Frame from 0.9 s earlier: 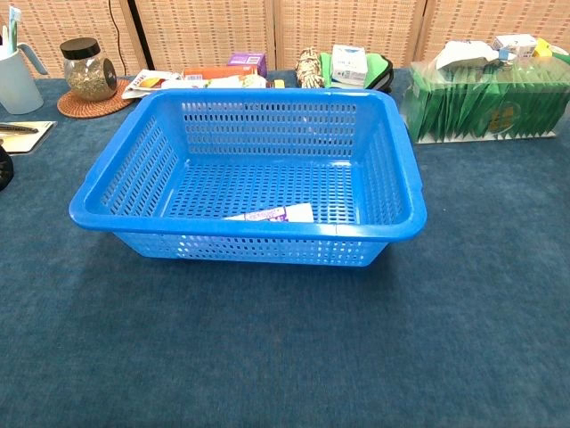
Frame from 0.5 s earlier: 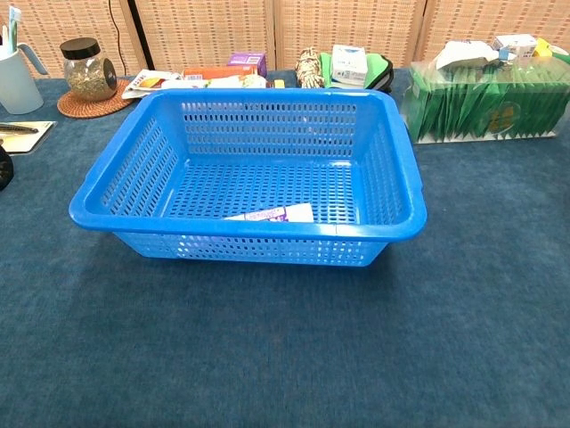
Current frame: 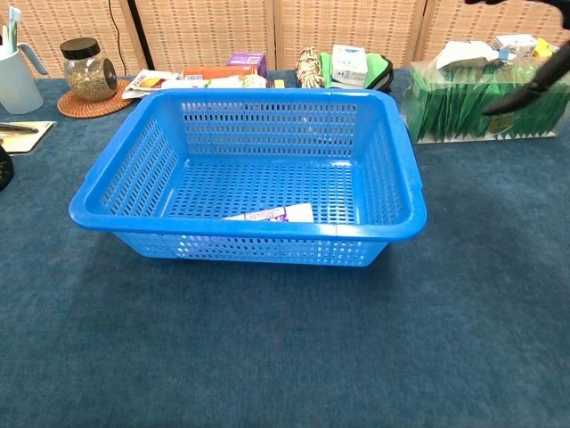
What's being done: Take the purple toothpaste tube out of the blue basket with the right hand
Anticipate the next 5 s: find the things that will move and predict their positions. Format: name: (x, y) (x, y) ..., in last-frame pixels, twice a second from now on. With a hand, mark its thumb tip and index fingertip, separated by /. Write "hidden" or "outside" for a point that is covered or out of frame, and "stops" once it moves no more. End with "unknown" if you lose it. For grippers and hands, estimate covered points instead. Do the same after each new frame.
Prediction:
purple toothpaste tube: (249, 227) (249, 227) (249, 227) (249, 227) (249, 227) (247, 227) (244, 225) (239, 204) (245, 125) (340, 38) (509, 53)
black and silver robot hand: (484, 112)/(467, 1) (350, 112)/(297, 4) (324, 189)/(265, 99) (332, 224)/(262, 153) (318, 233)/(250, 184) (300, 235)/(248, 206) (282, 230)/(254, 212) (270, 209)/(250, 188) (275, 131)/(255, 106) (369, 46)/(353, 18) (534, 60)/(521, 34)

